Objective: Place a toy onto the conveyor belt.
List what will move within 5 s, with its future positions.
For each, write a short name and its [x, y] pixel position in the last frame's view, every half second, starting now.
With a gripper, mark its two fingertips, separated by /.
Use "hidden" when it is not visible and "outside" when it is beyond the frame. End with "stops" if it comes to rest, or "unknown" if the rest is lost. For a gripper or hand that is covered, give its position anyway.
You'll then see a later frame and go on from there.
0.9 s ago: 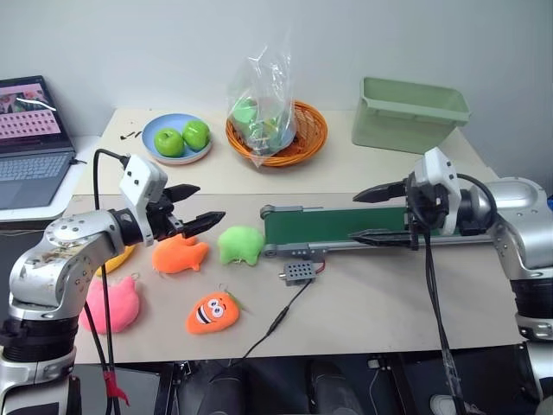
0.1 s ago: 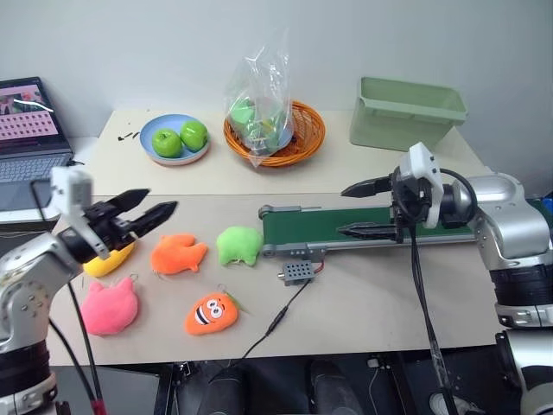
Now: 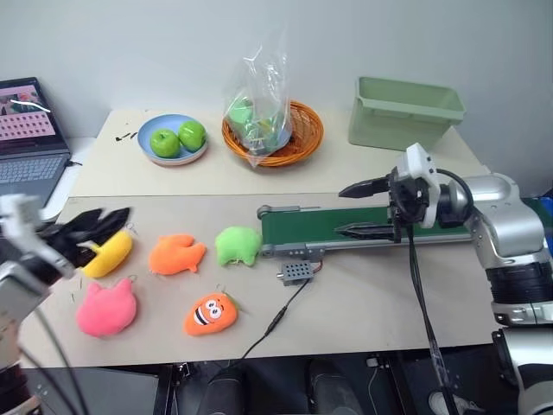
pink plush toy: [110, 306] [110, 306] [110, 306] [110, 306] [111, 306] [116, 305] [127, 307] [174, 143] [253, 142] [285, 209] [284, 212]
left gripper: [104, 209]/[131, 208] [36, 277]/[16, 335] [86, 289]/[86, 310] [64, 293]/[63, 316] [71, 308]/[69, 335] [97, 290]/[93, 318] [121, 297]/[115, 312] [172, 135]/[169, 147] [251, 145]/[256, 151] [295, 203]/[291, 217] [294, 204]/[291, 218]
right gripper: [338, 195]/[334, 230] [332, 197]/[328, 232] [336, 195]/[333, 230] [342, 193]/[338, 229] [348, 192]/[342, 227] [354, 193]/[348, 227] [355, 193]/[348, 227] [352, 190]/[345, 225] [359, 188]/[351, 223] [365, 188]/[355, 222] [368, 181]/[356, 217]

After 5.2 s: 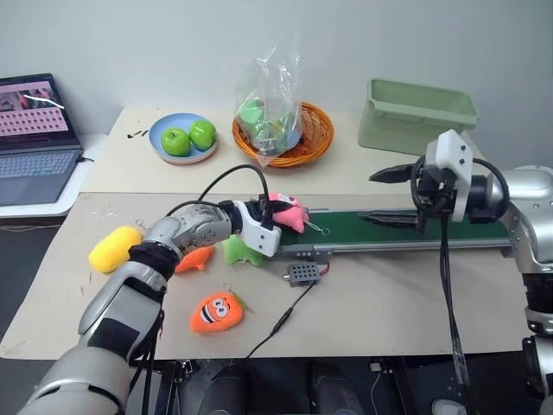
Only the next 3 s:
pink plush toy: [283, 213] [287, 218] [298, 227] [339, 227] [385, 225] [432, 223] [469, 221]
left gripper: [294, 205]/[290, 219] [297, 190]/[292, 230] [283, 173]/[285, 216] [260, 156]/[276, 194] [239, 165]/[258, 199] [218, 173]/[240, 205] [210, 176]/[232, 207]
right gripper: [369, 179]/[357, 215] [371, 178]/[359, 215] [375, 176]/[362, 212] [374, 178]/[363, 213] [366, 176]/[357, 211] [358, 173]/[352, 209] [354, 171]/[348, 208]

